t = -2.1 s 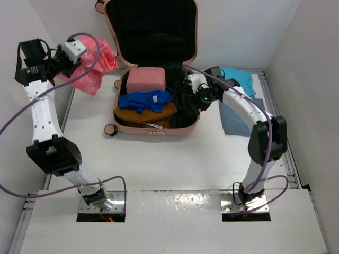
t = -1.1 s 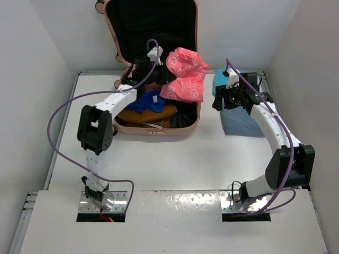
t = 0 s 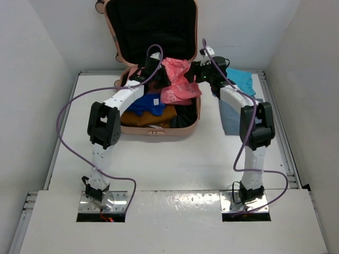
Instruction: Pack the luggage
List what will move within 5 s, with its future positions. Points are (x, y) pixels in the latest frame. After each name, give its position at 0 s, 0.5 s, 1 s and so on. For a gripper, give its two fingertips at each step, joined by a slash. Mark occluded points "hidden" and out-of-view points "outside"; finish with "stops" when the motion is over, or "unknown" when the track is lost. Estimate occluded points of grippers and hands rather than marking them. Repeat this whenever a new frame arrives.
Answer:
coral pink printed bag: (180, 82) (178, 84) (177, 86) stops
grey-blue folded garment: (243, 116) (243, 116) (243, 116) (243, 116) (243, 116) (243, 116) (243, 116) (243, 116) (243, 117) (241, 114) (218, 101)
robot's left gripper: (164, 84)/(170, 83) (151, 72)/(168, 71) (120, 47)/(140, 44) (112, 52)/(131, 49) (107, 53)/(127, 50) (105, 53)/(125, 50) (101, 56)/(121, 53) (94, 60)/(114, 57) (91, 62)/(112, 58) (93, 63)/(113, 59) (95, 64)/(115, 60)
robot's right gripper: (185, 75)/(193, 73) (177, 81)/(184, 79) (180, 92)/(185, 90) (184, 89)/(191, 85) (186, 97)/(187, 96) (185, 108)/(188, 106) (211, 97)/(226, 93) (217, 117)/(232, 114) (221, 118)/(233, 116) (230, 118)/(230, 118) (217, 92)/(217, 92)

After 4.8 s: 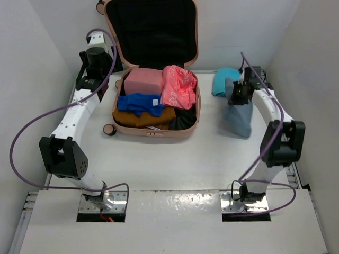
grey-blue folded garment: (238, 110) (196, 94) (183, 99) (173, 104) (169, 108) (175, 108) (177, 108) stops
robot's left gripper: (95, 64)/(115, 60) (95, 65)/(115, 61) (86, 72)/(106, 67) (85, 76)/(105, 71) (85, 79)/(105, 74) (89, 82)/(109, 78) (90, 82)/(109, 78) (89, 82)/(109, 78) (89, 77)/(108, 72) (87, 77)/(107, 73) (88, 78)/(108, 75)
robot's right gripper: (229, 102)/(230, 103) (182, 91)/(182, 91) (167, 103)/(167, 103) (151, 105)/(152, 105) (160, 112)/(160, 112) (179, 110)/(179, 110) (175, 111)/(181, 113) (188, 97)/(199, 97) (211, 77)/(228, 76) (214, 78)/(229, 79) (226, 84)/(238, 86)

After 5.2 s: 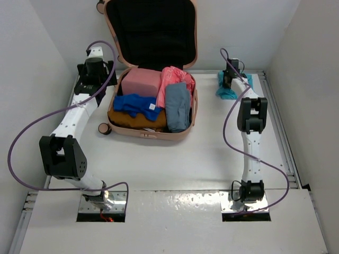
turquoise shirt: (234, 86) (221, 94) (195, 81) (163, 69) (150, 65) (136, 77) (141, 94) (147, 103) (147, 104) stops
robot's left gripper: (89, 79)/(109, 76) (84, 82)/(103, 77) (78, 87)/(97, 81) (74, 91)/(93, 85) (68, 94)/(87, 86) (68, 94)/(87, 86) (69, 94)/(88, 86) (74, 92)/(92, 86) (80, 80)/(98, 75) (86, 81)/(103, 76) (84, 79)/(101, 74)
robot's right gripper: (228, 87)/(229, 87) (218, 81)/(218, 81) (175, 60)/(175, 60) (148, 47)/(148, 47) (132, 47)/(132, 47) (121, 49)/(121, 49) (156, 85)/(156, 85) (164, 100)/(170, 96) (182, 64)/(193, 59) (186, 49)/(198, 46) (198, 49)/(198, 49)

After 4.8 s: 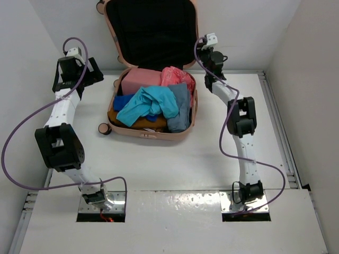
pink hard-shell suitcase: (153, 70) (152, 78) (150, 99) (151, 101) (151, 101) (151, 102) (151, 102) (151, 103) (150, 105) (150, 104) (149, 102)
grey-blue folded garment: (177, 107) (177, 115) (176, 116) hidden hidden hidden hidden hidden hidden hidden hidden
robot's left gripper: (84, 79)/(101, 74) (85, 80)/(101, 74) (64, 88)/(82, 80) (61, 69)/(80, 65) (88, 96)/(100, 95) (81, 95)/(94, 93) (72, 103)/(88, 100) (80, 114)/(92, 113) (60, 128)/(75, 127) (84, 135)/(94, 139) (91, 119)/(102, 121)
robot's right gripper: (195, 43)/(196, 43) (194, 67)/(201, 62) (221, 79)/(231, 74) (222, 59)/(233, 58) (212, 76)/(218, 76) (211, 80)/(219, 81) (203, 62)/(213, 61) (187, 84)/(193, 82) (189, 82)/(195, 79) (186, 70)/(194, 67) (188, 85)/(192, 82)

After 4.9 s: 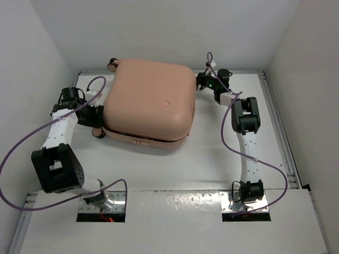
pink hard-shell suitcase: (149, 103) (152, 97) (148, 99) (150, 101) (153, 104) (142, 103) (125, 97) stops
robot's left gripper: (91, 121)/(103, 125) (91, 86)/(104, 88) (88, 92)/(104, 94) (92, 96)/(107, 95) (113, 77)/(125, 81) (92, 61)/(110, 62) (40, 66)/(66, 62) (86, 90)/(104, 93) (97, 85)/(116, 90) stops
robot's right gripper: (186, 83)/(191, 80) (197, 99)/(200, 96) (194, 108)/(198, 101) (189, 102)/(195, 97) (187, 119)/(189, 113) (171, 135)/(172, 128) (149, 119)/(151, 110) (171, 116)/(174, 113) (170, 120)/(177, 114) (165, 116)/(171, 111) (173, 111)/(174, 110)

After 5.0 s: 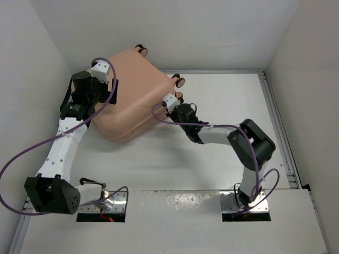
pink hard-shell suitcase: (123, 95) (124, 95) (130, 94) (133, 94) (133, 94) (133, 94) (133, 94) (133, 93) (129, 94) (128, 94) (126, 93)
robot's left gripper: (97, 86)/(116, 91) (101, 88)/(119, 94) (100, 95)/(118, 102) (73, 114)/(93, 117) (84, 144)/(97, 134) (99, 140)/(106, 125) (108, 136)/(112, 125) (108, 127)/(108, 126) (97, 127)/(98, 126) stops
robot's right gripper: (173, 109)/(174, 109) (176, 106)/(176, 106) (183, 100)/(183, 100) (186, 96)/(186, 96) (186, 96)/(186, 96) (184, 95)/(184, 95) (184, 94)/(184, 94) (187, 94)/(187, 94) (184, 98)/(184, 98) (185, 95)/(185, 95) (185, 89)/(185, 89)

